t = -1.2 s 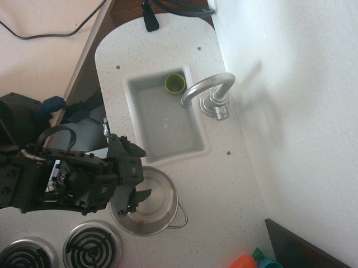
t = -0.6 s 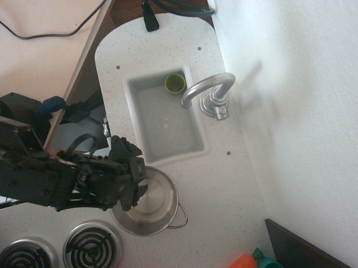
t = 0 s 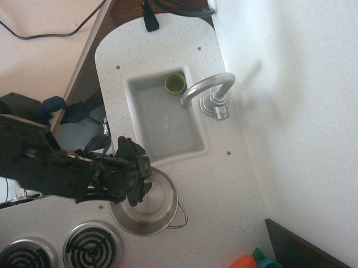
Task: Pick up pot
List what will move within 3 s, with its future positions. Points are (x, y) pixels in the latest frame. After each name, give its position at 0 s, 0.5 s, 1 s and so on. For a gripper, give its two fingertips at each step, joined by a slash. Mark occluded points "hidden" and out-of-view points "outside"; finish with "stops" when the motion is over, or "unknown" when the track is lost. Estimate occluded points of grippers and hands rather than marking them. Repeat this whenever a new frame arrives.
steel pot: (144, 201) (143, 201) (145, 203) (148, 204) (150, 207) (152, 214) (150, 216)
black robot gripper: (145, 152)/(152, 183) (149, 155)/(154, 180) (149, 161)/(152, 179) (149, 166)/(152, 177) (153, 167)/(154, 175) (157, 165)/(158, 174) (157, 166)/(157, 175)

